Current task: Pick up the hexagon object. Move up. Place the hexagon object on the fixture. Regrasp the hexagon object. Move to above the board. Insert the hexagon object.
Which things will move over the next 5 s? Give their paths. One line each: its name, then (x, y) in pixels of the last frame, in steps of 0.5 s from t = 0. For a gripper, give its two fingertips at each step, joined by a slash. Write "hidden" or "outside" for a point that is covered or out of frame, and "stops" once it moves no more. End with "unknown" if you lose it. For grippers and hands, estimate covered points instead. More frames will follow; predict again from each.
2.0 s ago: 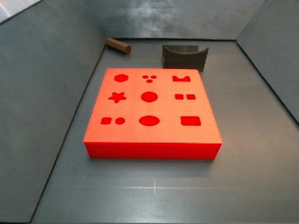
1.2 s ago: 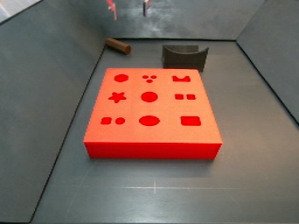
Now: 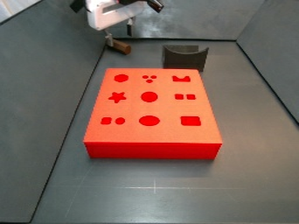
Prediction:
brown hexagonal peg: (118, 46) (119, 46) (122, 44) (122, 43) (121, 37) (121, 28) (121, 18) (120, 7) (123, 0) (130, 0) (145, 5)
gripper: (130, 37)/(113, 45) (135, 44)/(122, 54) (132, 46)/(126, 50) (131, 45)/(125, 49) (132, 40)/(126, 45) (132, 31)/(125, 34) (132, 21)/(126, 25) (132, 9)/(125, 12) outside (142, 1)/(131, 4) (157, 11)/(143, 14)

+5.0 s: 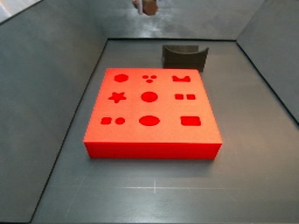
brown hexagonal peg: (145, 5) (163, 11) (176, 6) (181, 3) (185, 9) (184, 22) (184, 41) (184, 48) stops
gripper: (157, 11)/(143, 14) (175, 19)/(159, 21) (186, 9)/(171, 11) (192, 6)/(178, 7) (198, 6)/(183, 6) (194, 24)/(181, 24) (193, 47)/(181, 46) (193, 51)/(181, 50) (204, 40)/(175, 39) (209, 17)/(178, 16) (215, 1)/outside

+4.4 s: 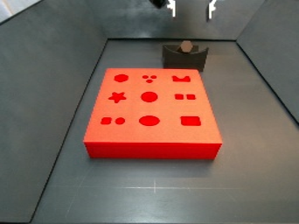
gripper: (208, 21)/(178, 20) (215, 4)/(180, 1) (215, 2)/outside (213, 3)/outside (212, 1)/outside outside outside outside (200, 23)/(171, 22) (198, 41)/(170, 41) (197, 50)/(171, 50)

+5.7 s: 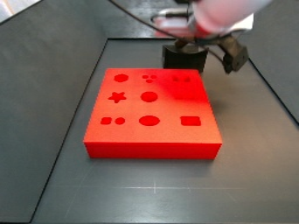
brown hexagonal peg: (185, 39) (187, 18) (188, 5) hidden hidden hidden hidden (135, 4) (123, 12) (120, 31) (118, 50)
gripper: (192, 40)/(179, 41) (195, 19)/(181, 19) outside outside outside outside outside outside outside (131, 27)/(113, 25) (128, 44)/(111, 42)

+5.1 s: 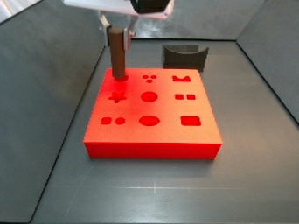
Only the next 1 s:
brown hexagonal peg: (118, 53) (123, 60) (128, 67)
gripper: (128, 50)/(112, 47) (129, 54)/(113, 51) (137, 65)/(123, 61)

